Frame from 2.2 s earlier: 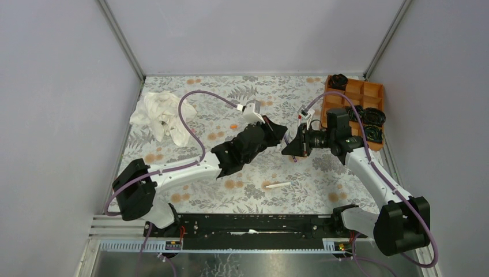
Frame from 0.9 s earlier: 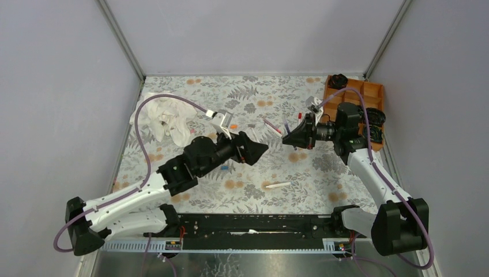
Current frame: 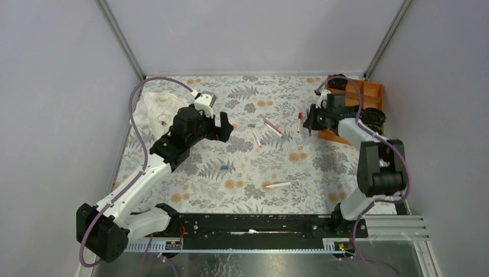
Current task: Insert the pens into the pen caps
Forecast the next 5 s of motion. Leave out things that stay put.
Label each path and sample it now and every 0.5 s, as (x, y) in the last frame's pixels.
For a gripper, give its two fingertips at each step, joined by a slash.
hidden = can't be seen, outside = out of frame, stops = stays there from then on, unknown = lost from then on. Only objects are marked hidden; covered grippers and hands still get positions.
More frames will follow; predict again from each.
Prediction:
robot's left gripper: (213, 121)/(233, 126) (209, 118)/(230, 124) (208, 119)/(228, 125) (211, 127)/(230, 132) (219, 130)/(236, 135) (216, 129)/(234, 136) (207, 124)/(226, 131) (197, 127)/(217, 134) (195, 123)/(215, 130) (197, 122)/(217, 128) (199, 123)/(219, 129)
robot's right gripper: (305, 126)/(305, 126) (305, 126)/(307, 126) (303, 122)/(311, 124) (291, 132)/(301, 119) (291, 159)/(293, 139) (289, 172)/(288, 151) (284, 185)/(279, 166) (284, 191)/(277, 173) (287, 184)/(282, 168) (284, 187)/(279, 172) (285, 189)/(281, 174)

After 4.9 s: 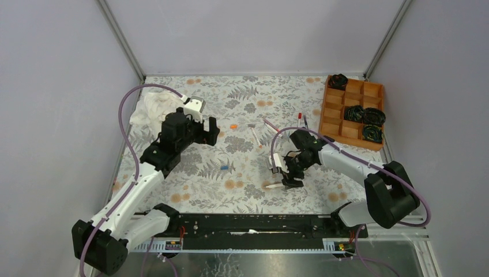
white pen: (277, 185) (277, 185) (277, 185) (277, 185) (277, 185) (279, 181) (282, 171) (282, 163) (279, 157) stops
robot's left gripper: (199, 123)/(219, 129) (199, 123)/(219, 129) (199, 122)/(219, 129) (198, 122)/(219, 129) (198, 122)/(219, 128) (198, 122)/(219, 128) (208, 123)/(227, 128) (243, 146)/(252, 148) (264, 146)/(271, 144) (273, 143)/(275, 143) (276, 142)/(277, 142)
robot's right gripper: (285, 189)/(281, 174) (284, 193)/(279, 179) (294, 169)/(294, 155) (281, 189)/(278, 179) (276, 185)/(275, 182) (276, 182)/(275, 178) (277, 176)/(277, 176) (279, 151)/(279, 151) (275, 149)/(275, 149) stops

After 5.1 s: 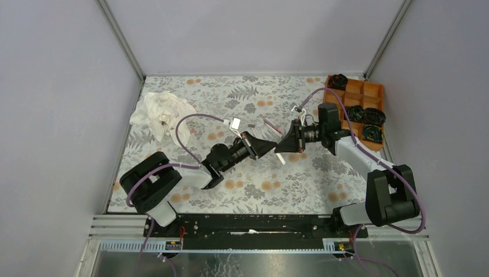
white pen: (278, 154) (279, 153) (281, 152) (281, 151) (281, 150) (283, 151) (284, 151) (285, 151) (285, 151) (288, 149) (293, 145)
blue pen cap: hidden hidden hidden hidden (225, 167) (225, 167) hidden hidden hidden (250, 160) hidden
robot's left gripper: (276, 142)/(277, 142) (276, 139)/(276, 139) (279, 139)/(279, 139) (278, 138)/(279, 138) (251, 132)/(265, 139) (224, 151)/(237, 162) (220, 163)/(227, 172) (222, 167)/(225, 170) (229, 168)/(229, 168) (242, 163)/(242, 163) (240, 155)/(240, 155)
robot's right gripper: (274, 150)/(274, 150) (275, 156)/(275, 150) (272, 157)/(272, 153) (272, 155)/(271, 154) (273, 156)/(273, 154) (276, 158)/(276, 156) (276, 157)/(276, 156) (277, 157)/(277, 156) (278, 157)/(278, 155) (280, 156)/(281, 155) (287, 150)/(288, 148)

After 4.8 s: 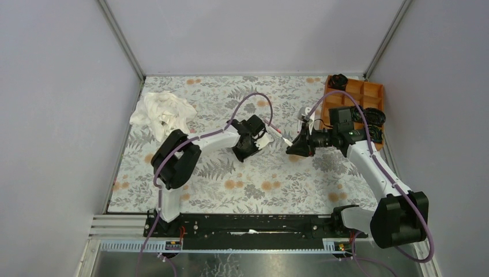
white pen: (293, 145) (294, 143) (295, 142) (296, 144) (299, 148) (299, 152) (301, 156) stops
robot's left gripper: (241, 160)/(241, 160) (235, 139)/(238, 142) (220, 129)/(237, 140) (233, 139)/(248, 146) (232, 137)/(246, 145) (229, 134)/(244, 143) (222, 130)/(239, 140) (213, 130)/(232, 139) stops
robot's right gripper: (286, 151)/(286, 149) (289, 148)/(289, 146) (290, 146)/(290, 145) (294, 150)/(295, 149) (300, 161)/(301, 160) (300, 161)/(304, 157) (315, 142)/(321, 137) (385, 158)/(390, 156) (398, 163)/(401, 162) (395, 165)/(399, 164) (394, 167)/(398, 166)

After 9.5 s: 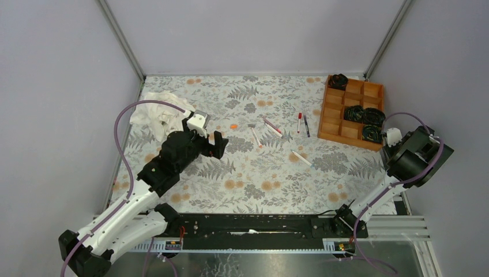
robot's right gripper: (394, 169)/(397, 168) (393, 171)/(396, 170) (395, 171)/(396, 170) (395, 169)/(396, 169) (394, 168)/(394, 168) (396, 174)/(399, 173) (400, 177)/(402, 176) (398, 181)/(402, 180) stops

